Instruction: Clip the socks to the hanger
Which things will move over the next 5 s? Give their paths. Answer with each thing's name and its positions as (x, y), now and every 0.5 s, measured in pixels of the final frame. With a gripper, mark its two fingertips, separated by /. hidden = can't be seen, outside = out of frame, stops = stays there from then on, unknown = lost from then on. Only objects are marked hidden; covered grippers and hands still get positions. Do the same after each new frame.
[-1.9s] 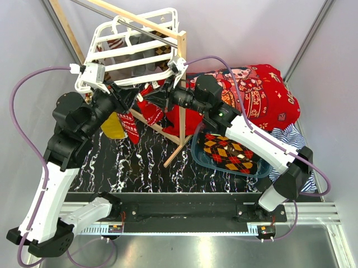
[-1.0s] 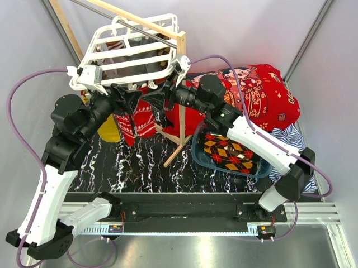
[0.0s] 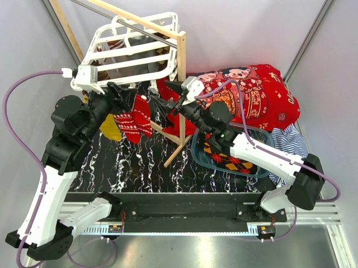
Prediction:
white plastic clip hanger: (129, 51) (129, 51) (129, 51) (129, 51) (129, 51) (128, 51) (128, 51) (128, 52) (126, 51) (124, 46) (125, 46)
red sock with white pattern: (142, 116) (141, 116) (143, 114) (143, 115) (141, 115) (137, 118) (137, 117) (142, 115) (136, 119) (132, 118) (121, 124)
robot's left gripper: (120, 88)/(135, 88) (119, 88)/(135, 88) (119, 88)/(135, 88) (119, 88)/(135, 88) (122, 88)/(138, 88) (122, 88)/(137, 88) (124, 87)/(139, 88) (126, 87)/(141, 88) (120, 88)/(136, 88) (109, 96)/(125, 93) (121, 98)/(132, 95)
robot's right gripper: (151, 95)/(164, 81) (148, 89)/(159, 78) (147, 87)/(156, 79) (153, 87)/(157, 84) (154, 94)/(157, 91) (145, 96)/(157, 85) (142, 92)/(153, 81) (145, 89)/(147, 87) (144, 94)/(146, 92) (135, 100)/(137, 99) (133, 103)/(134, 102)

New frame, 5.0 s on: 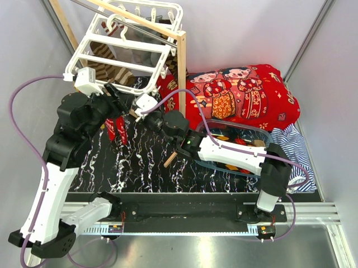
red sock with white pattern: (121, 124) (129, 117) (120, 123) (126, 120) (129, 122) (131, 117) (133, 122) (129, 117) (128, 119) (128, 118) (125, 120)
robot's left gripper: (121, 98)/(132, 95) (127, 99)/(131, 98) (128, 97)/(130, 97) (133, 95)/(136, 95) (136, 94)/(138, 95) (137, 94)/(139, 95) (137, 94)/(139, 95) (123, 93)/(137, 95) (119, 96)/(134, 95) (124, 96)/(136, 94) (128, 94)/(133, 93)
robot's right gripper: (133, 103)/(135, 102) (133, 103)/(134, 102) (133, 109)/(139, 102) (138, 109)/(148, 95) (135, 110)/(142, 96) (134, 105)/(138, 95) (135, 103)/(137, 100) (132, 104)/(133, 100) (130, 101)/(132, 98) stops

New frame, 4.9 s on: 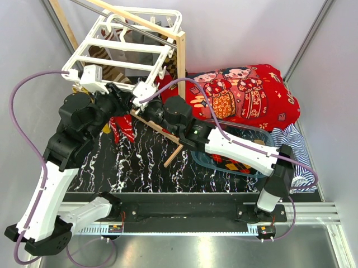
black, red and yellow argyle sock: (227, 146) (227, 146) (227, 146) (227, 146) (227, 146) (227, 146) (227, 145) (224, 141) (203, 128) (172, 122) (164, 119)
robot's left gripper: (128, 94)/(134, 93) (129, 94)/(130, 94) (129, 93)/(130, 93) (129, 94)/(130, 94) (130, 94)/(131, 94) (131, 94)/(132, 94) (131, 94)/(133, 94) (131, 93)/(132, 92) (134, 93)/(135, 92) (136, 92)/(137, 91) (137, 92)/(138, 92)
robot's right gripper: (130, 100)/(133, 96) (132, 112)/(141, 100) (172, 137)/(185, 122) (210, 140)/(220, 133) (207, 141)/(212, 138) (203, 140)/(208, 137) (205, 139)/(205, 139) (209, 129)/(209, 129) (201, 118)/(201, 118) (170, 107)/(170, 107) (161, 100)/(161, 100)

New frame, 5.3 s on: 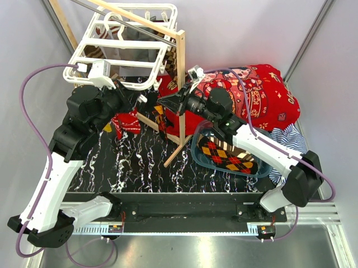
white plastic clip hanger: (123, 47) (124, 47) (125, 48) (125, 47) (126, 46) (127, 45) stops
red sock with white pattern: (129, 118) (129, 119) (130, 118) (134, 114) (139, 110) (140, 109) (138, 114) (138, 111) (126, 113) stops
black, red and yellow argyle sock: (161, 118) (160, 116) (156, 114) (155, 113) (153, 113) (153, 113) (153, 114) (153, 113) (148, 118) stops
robot's left gripper: (137, 92)/(138, 92) (137, 92)/(138, 92) (137, 91)/(138, 91) (132, 91)/(144, 90) (128, 90)/(140, 90) (118, 88)/(132, 87) (100, 90)/(115, 87) (90, 93)/(105, 88) stops
robot's right gripper: (159, 99)/(159, 99) (157, 96)/(157, 96) (153, 94)/(153, 94) (152, 91)/(152, 91) (150, 93)/(156, 87) (156, 93)/(164, 86) (155, 94)/(165, 85) (158, 92)/(170, 84) (155, 87)/(167, 79) (154, 81)/(160, 76) (153, 85)/(154, 83)

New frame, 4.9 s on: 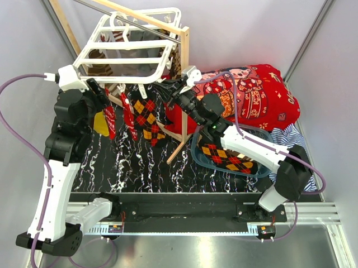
white plastic clip hanger: (129, 47) (130, 49) (148, 50) (141, 52) (135, 53) (142, 51) (137, 49) (132, 49) (133, 50) (136, 51) (128, 47)
wooden rack with metal rail: (143, 74) (148, 71) (150, 71) (143, 74) stops
red sock with white pattern: (128, 115) (120, 112) (113, 106) (106, 109) (100, 106) (108, 104) (105, 102) (104, 103) (104, 102) (104, 102) (100, 99)
black, red and yellow argyle sock: (148, 118) (139, 118) (126, 121) (122, 123) (114, 131) (124, 124) (116, 128) (121, 126) stops
robot's left gripper: (87, 95)/(102, 90) (89, 87)/(104, 81) (86, 79)/(105, 72) (85, 95)/(108, 91) (112, 109)/(130, 109) (108, 100)/(125, 98) (114, 96)/(129, 95) (116, 93)/(130, 95) (111, 94)/(130, 98) (112, 96)/(129, 97) (119, 97)/(127, 97)
robot's right gripper: (154, 81)/(156, 80) (146, 96)/(147, 94) (132, 99)/(133, 96) (125, 104)/(125, 102) (122, 105)/(122, 102) (122, 108)/(123, 106) stops

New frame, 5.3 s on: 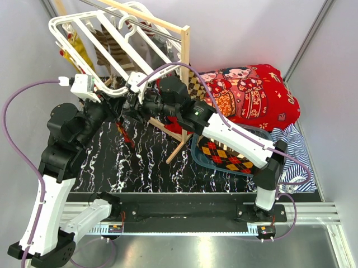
white plastic clip hanger: (118, 45) (117, 47) (122, 50) (123, 50) (124, 49) stops
black, red and yellow argyle sock: (228, 158) (228, 158) (228, 158) (228, 158) (228, 158) (227, 157) (217, 150) (181, 129) (157, 120) (142, 116) (139, 116)
robot's right gripper: (123, 113)/(126, 105) (143, 131)/(151, 114) (199, 135)/(211, 126) (204, 144)/(209, 141) (203, 146)/(206, 144) (207, 143)/(207, 143) (206, 134)/(206, 134) (177, 120)/(177, 120) (150, 113)/(150, 113) (139, 106)/(139, 106) (135, 108)/(135, 108)

